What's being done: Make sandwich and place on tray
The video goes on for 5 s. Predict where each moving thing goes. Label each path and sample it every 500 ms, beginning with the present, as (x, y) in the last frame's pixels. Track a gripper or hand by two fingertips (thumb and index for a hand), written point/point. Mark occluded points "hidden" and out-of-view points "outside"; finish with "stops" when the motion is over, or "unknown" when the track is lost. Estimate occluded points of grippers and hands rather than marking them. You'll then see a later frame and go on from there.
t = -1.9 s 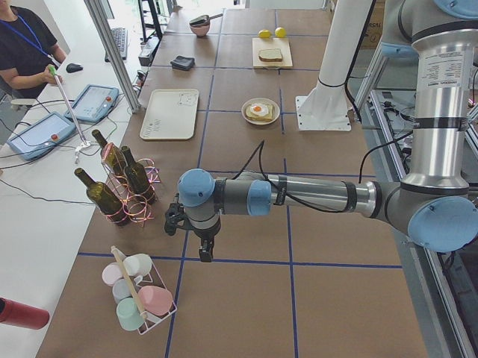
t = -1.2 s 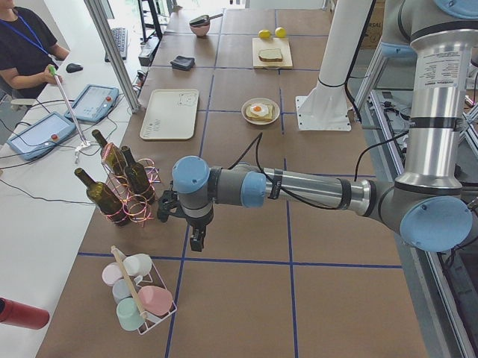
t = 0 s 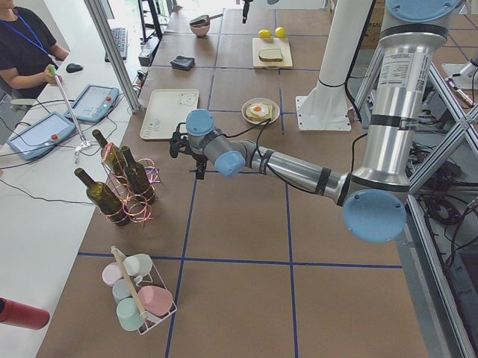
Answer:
plain bread slice: (270, 54) (270, 54) (270, 54) (270, 54) (270, 54) (270, 54) (270, 54) (268, 54) (265, 53) (262, 52) (261, 66)
left gripper: (199, 180)/(201, 177) (205, 162)/(206, 159) (205, 160)/(206, 157) (204, 158)/(206, 155) (204, 156)/(205, 154) (204, 156)/(206, 153) (205, 155)/(206, 153) (210, 152)/(211, 150) (215, 148)/(217, 146) (221, 144)/(222, 142) (225, 141)/(227, 139)
right gripper: (243, 24)/(244, 22) (257, 31)/(257, 29) (261, 39)/(262, 36) (265, 46)/(266, 43) (269, 52)/(270, 48) (270, 52)/(270, 48) (270, 51)/(271, 48) (268, 50)/(269, 47) (266, 48)/(266, 45) (263, 46)/(264, 43) (261, 59)/(262, 56)

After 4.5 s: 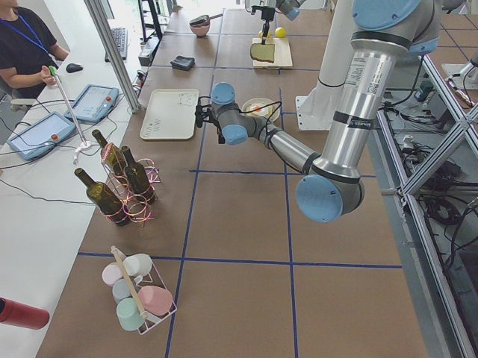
plain bread slice: (262, 52) (261, 67) (260, 81) (258, 95) (259, 99) (259, 103) (259, 106) stops
left gripper: (221, 144)/(223, 142) (225, 141)/(227, 138) (230, 137)/(231, 135) (234, 134)/(235, 132) (235, 133)/(236, 131) (236, 132)/(238, 130) (241, 131)/(242, 129) (249, 129)/(251, 127) (257, 128)/(259, 126) (260, 127)/(261, 125) (261, 126)/(262, 124)
right gripper: (263, 46)/(264, 42) (261, 60)/(262, 57) (260, 74)/(261, 71) (258, 87)/(259, 84) (257, 91)/(258, 87) (255, 94)/(257, 90) (252, 91)/(254, 87) (247, 81)/(248, 78) (242, 71)/(244, 68) (241, 67)/(242, 64) (239, 64)/(241, 62)
person's hand: (50, 69)/(55, 78) (54, 62)/(60, 69) (58, 55)/(64, 59) (62, 48)/(68, 51) (64, 47)/(69, 50) (66, 47)/(70, 50) (66, 46)/(70, 49) (65, 45)/(70, 48) (64, 46)/(70, 49) outside outside

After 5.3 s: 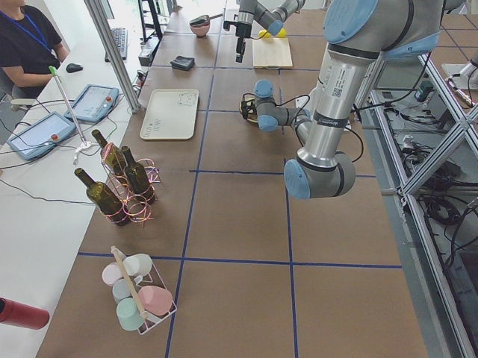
plain bread slice: (259, 108) (239, 103) (219, 97) (199, 92) (180, 101) (167, 106) (169, 106) stops
white plate with egg toast: (259, 111) (241, 105) (222, 99) (204, 95) (184, 103) (172, 109) (174, 108) stops
left gripper: (262, 125)/(263, 123) (246, 117)/(246, 115) (229, 109)/(229, 107) (212, 103)/(212, 100) (196, 111)/(196, 107) (185, 116)/(185, 112) (186, 116)/(186, 112) (187, 116)/(187, 111) (191, 118)/(191, 114) (198, 124)/(199, 121) (204, 130)/(206, 128)
right gripper: (238, 63)/(240, 60) (235, 55)/(236, 53) (232, 48)/(233, 46) (229, 40)/(230, 38) (231, 33)/(232, 31) (232, 28)/(233, 26) (233, 26)/(234, 24) (233, 25)/(234, 23) (234, 22)/(235, 20) (236, 18)/(237, 16) (237, 13)/(238, 11)

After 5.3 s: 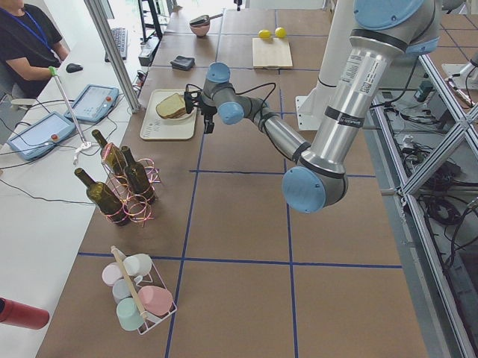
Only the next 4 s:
left gripper: (208, 133)/(210, 131) (195, 161)/(197, 158) (199, 194)/(201, 191) (203, 228)/(205, 224) (206, 255)/(208, 251) (207, 257)/(210, 253) (208, 258)/(211, 254) (207, 256)/(210, 252) (205, 255)/(208, 251)

